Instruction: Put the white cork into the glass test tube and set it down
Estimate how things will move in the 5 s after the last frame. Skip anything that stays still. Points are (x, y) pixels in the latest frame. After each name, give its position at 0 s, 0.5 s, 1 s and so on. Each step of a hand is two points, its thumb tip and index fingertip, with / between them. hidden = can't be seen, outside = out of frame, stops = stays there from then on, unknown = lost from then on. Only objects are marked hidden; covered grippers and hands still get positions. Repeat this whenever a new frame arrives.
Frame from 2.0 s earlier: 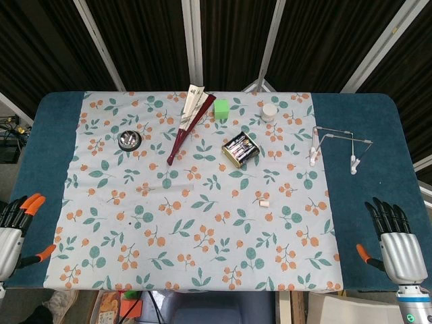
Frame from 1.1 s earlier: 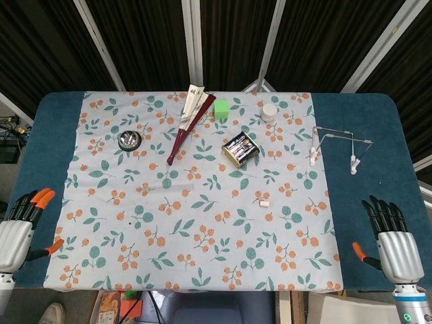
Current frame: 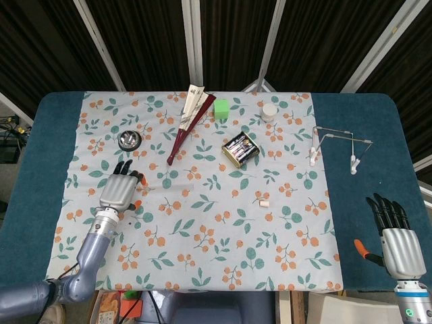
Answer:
glass test tube: (166, 188) (166, 188) (166, 188) (166, 188) (166, 188) (169, 187) (172, 183) (168, 177) (157, 167) (152, 160) (150, 159)
left robot hand: (140, 202)/(144, 183) (149, 196)/(151, 182) (153, 193)/(155, 179) (157, 194)/(159, 181) (160, 195)/(161, 184) (163, 194)/(164, 185) (166, 191)/(168, 182) (162, 183)/(163, 174) (152, 173)/(153, 164) (147, 166)/(149, 157) (144, 165)/(146, 156)
right robot hand: (355, 240)/(367, 197) (354, 240)/(366, 198) (354, 240)/(366, 198) (352, 240)/(365, 198) (352, 240)/(365, 198) (352, 240)/(365, 198) (352, 240)/(364, 197) (348, 237)/(357, 195) (331, 227)/(335, 191) (300, 221)/(299, 196) (282, 218)/(280, 201)

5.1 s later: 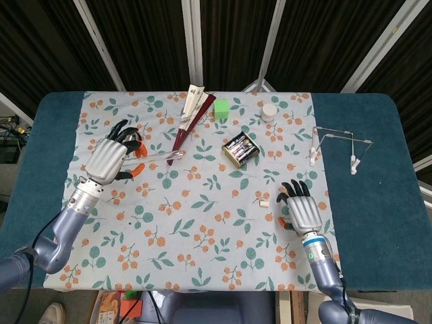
glass test tube: (149, 159) (147, 158) (145, 157) (146, 157) (146, 157) (147, 158) (153, 159) (166, 160) (180, 158) (187, 158) (192, 158)
white cork: (264, 204) (264, 204) (264, 204) (264, 204) (264, 204) (264, 201) (266, 190) (269, 167) (270, 149) (265, 147) (258, 145)
left robot hand: (144, 165)/(145, 156) (142, 164)/(144, 155) (141, 163)/(143, 155) (142, 163)/(144, 155) (142, 163)/(144, 155) (143, 163)/(145, 155) (149, 164)/(151, 156) (162, 166)/(164, 157) (175, 165)/(177, 156) (183, 165)/(184, 156) (187, 165)/(189, 156)
right robot hand: (279, 218)/(277, 201) (267, 212)/(266, 198) (265, 209)/(265, 198) (266, 208)/(267, 197) (265, 207)/(266, 198) (265, 204)/(267, 198) (266, 193)/(268, 186) (270, 171)/(272, 163) (271, 152)/(273, 144) (268, 151)/(268, 142) (261, 148)/(259, 138)

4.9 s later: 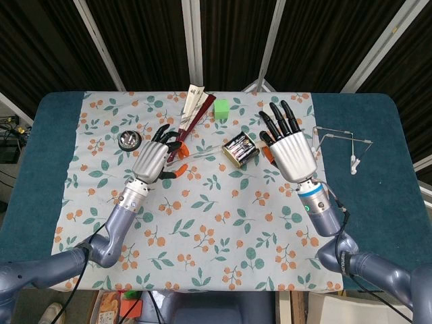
glass test tube: (191, 157) (196, 159) (196, 159) (197, 160) (198, 161) (200, 162) (202, 163) (203, 164) (204, 165) stops
white cork: (261, 144) (248, 146) (243, 142) (243, 140) (243, 141) (242, 142) (242, 144) (240, 145) stops
left robot hand: (186, 165)/(188, 156) (192, 166)/(193, 157) (191, 168)/(192, 158) (192, 169)/(193, 159) (194, 169)/(194, 161) (197, 171)/(197, 162) (200, 171)/(200, 162) (200, 172)/(200, 163) stops
right robot hand: (264, 148)/(262, 138) (252, 150)/(248, 139) (247, 146)/(242, 134) (247, 144)/(242, 131) (247, 145)/(242, 132) (247, 146)/(242, 133) (246, 148)/(242, 135) (245, 149)/(240, 136) stops

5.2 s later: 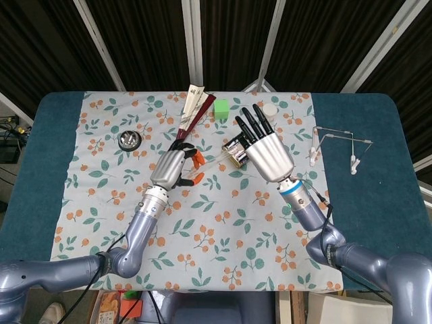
right robot hand: (244, 151)/(240, 139) (243, 153)/(239, 140) (244, 152)/(240, 140) (246, 152)/(242, 140) (246, 152)/(242, 140) (245, 153)/(241, 141) (244, 154)/(240, 142) (243, 156)/(238, 143) (242, 158)/(238, 145) stops

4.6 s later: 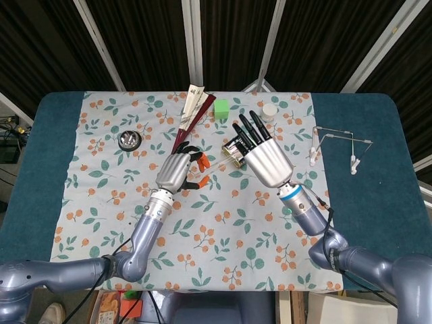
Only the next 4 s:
glass test tube: (211, 169) (213, 169) (208, 169) (194, 175) (185, 192) (172, 202) stops
white cork: (238, 155) (240, 155) (236, 155) (224, 166) (217, 188) (202, 205) stops
left robot hand: (209, 176)/(209, 167) (210, 176)/(210, 167) (205, 176)/(205, 166) (189, 181)/(190, 173) (181, 198)/(183, 189) (167, 205)/(169, 195) (152, 205)/(157, 178) (108, 220)/(105, 181) (66, 236)/(55, 187)
right robot hand: (242, 159)/(238, 145) (245, 161)/(230, 135) (256, 159)/(237, 128) (273, 154)/(253, 118) (279, 151)/(260, 116) (279, 156)/(260, 122) (286, 166)/(273, 132) (324, 199)/(325, 160) (360, 229)/(374, 187)

